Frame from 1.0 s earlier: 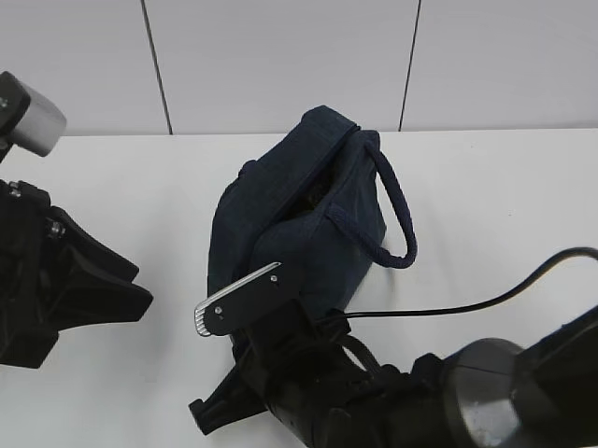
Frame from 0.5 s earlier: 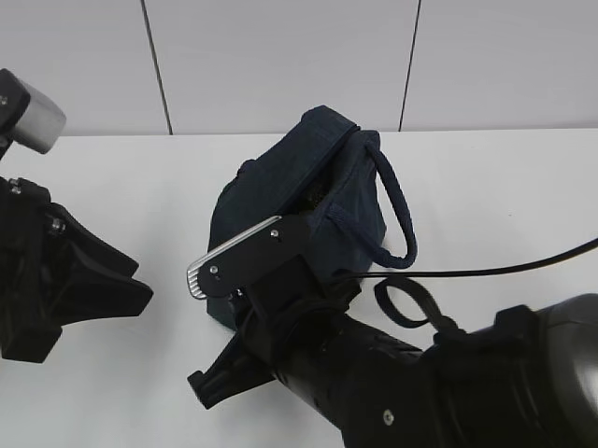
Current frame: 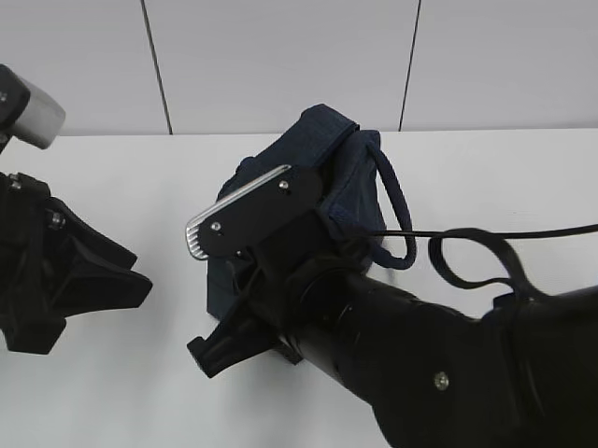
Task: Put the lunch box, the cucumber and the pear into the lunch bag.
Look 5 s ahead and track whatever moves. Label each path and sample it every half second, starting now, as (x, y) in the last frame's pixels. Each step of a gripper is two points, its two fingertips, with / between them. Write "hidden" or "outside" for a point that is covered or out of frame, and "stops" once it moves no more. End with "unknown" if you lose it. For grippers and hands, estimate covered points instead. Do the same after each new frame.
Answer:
robot's left gripper: (136, 273)/(146, 291) (158, 246)/(169, 259) (166, 236)/(172, 248) (182, 241)/(188, 255) (205, 259)/(211, 272) (231, 260)/(235, 267) (236, 264)/(236, 265) (237, 265)/(237, 265) (235, 271)/(235, 271) stops
robot's right gripper: (240, 268)/(240, 268) (244, 232)/(244, 232) (239, 217)/(239, 217) (238, 220)/(238, 220) (236, 221)/(236, 221) (234, 224)/(234, 224) (242, 192)/(242, 192) (310, 119)/(310, 119) (363, 93)/(363, 93) (383, 117)/(383, 117) (369, 170)/(370, 170)

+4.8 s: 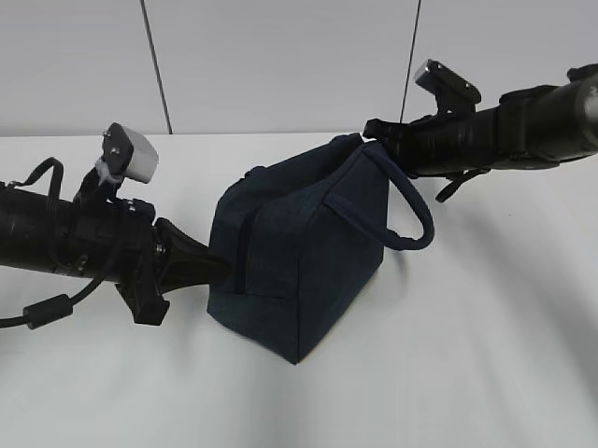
robot's left gripper: (231, 271)/(232, 271) (222, 276)/(227, 285) (156, 259)/(174, 276) (76, 242)/(100, 252) outside/(2, 265) outside stops
robot's right gripper: (376, 159)/(376, 159) (362, 122)/(384, 129) (359, 107)/(391, 108) (464, 212)/(501, 208) (572, 254)/outside (551, 253)/outside outside stops

